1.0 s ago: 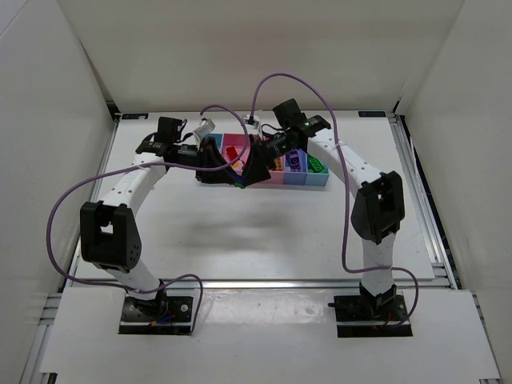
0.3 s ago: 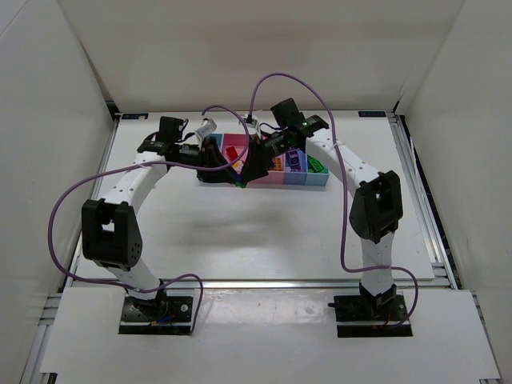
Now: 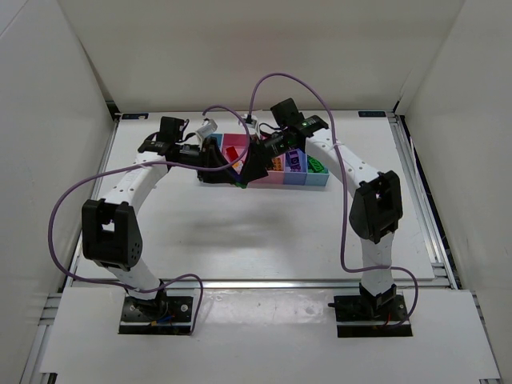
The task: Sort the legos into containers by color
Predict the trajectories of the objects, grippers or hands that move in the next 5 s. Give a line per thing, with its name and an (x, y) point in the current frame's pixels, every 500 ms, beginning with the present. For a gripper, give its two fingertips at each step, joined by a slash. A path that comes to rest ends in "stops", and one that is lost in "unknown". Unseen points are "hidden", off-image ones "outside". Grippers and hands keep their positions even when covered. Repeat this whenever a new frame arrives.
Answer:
green lego plate: (238, 183) (238, 183) (237, 183) (249, 170) (239, 156) (225, 142) (221, 138) (218, 135) (214, 133) stops
purple lego plate: (238, 178) (238, 178) (237, 178) (250, 166) (241, 152) (228, 139) (224, 134) (220, 132) (217, 130) stops
robot's left gripper: (238, 175)/(237, 180) (238, 175)/(237, 180) (237, 176)/(235, 189) (208, 179)/(214, 187) (210, 166)/(214, 166) (207, 141)/(210, 140) (208, 138)/(210, 133) (210, 134)/(211, 130) stops
robot's right gripper: (239, 182)/(239, 177) (239, 182)/(238, 178) (240, 182)/(240, 178) (256, 169)/(257, 168) (241, 146)/(243, 148) (229, 140)/(231, 143) (224, 134)/(226, 138) (221, 133)/(223, 137) (217, 133)/(219, 136) stops

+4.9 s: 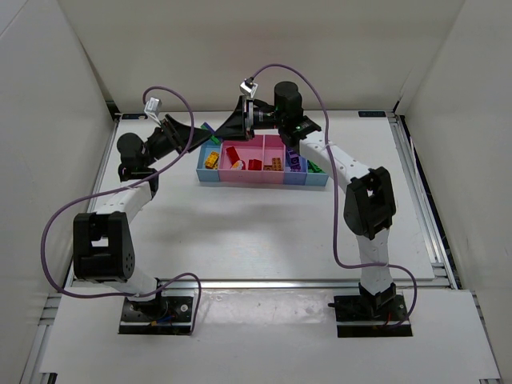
green lego plate: (210, 135) (212, 138) (215, 141) (216, 143) (214, 145) (210, 143) (212, 141) (236, 145) (260, 148) (289, 151) (308, 152)
purple lego plate: (213, 131) (219, 129) (225, 126) (233, 125) (262, 127) (290, 146) (300, 166) stops
robot's left gripper: (212, 135)/(211, 132) (214, 139)/(214, 136) (215, 141)/(215, 138) (213, 144)/(214, 142) (212, 146)/(213, 145) (206, 143)/(208, 142) (204, 140)/(206, 140) (205, 140)/(207, 140) (246, 145)/(248, 146) (291, 149)/(294, 149) (304, 148)/(308, 151)
robot's right gripper: (215, 133)/(217, 136) (221, 133)/(222, 136) (223, 132)/(224, 135) (238, 117)/(240, 120) (266, 126)/(268, 129) (293, 158)/(299, 158) (301, 166)/(308, 166) (291, 159)/(306, 157) (312, 132)/(335, 129) (362, 156)/(388, 157) (366, 155)/(392, 157)

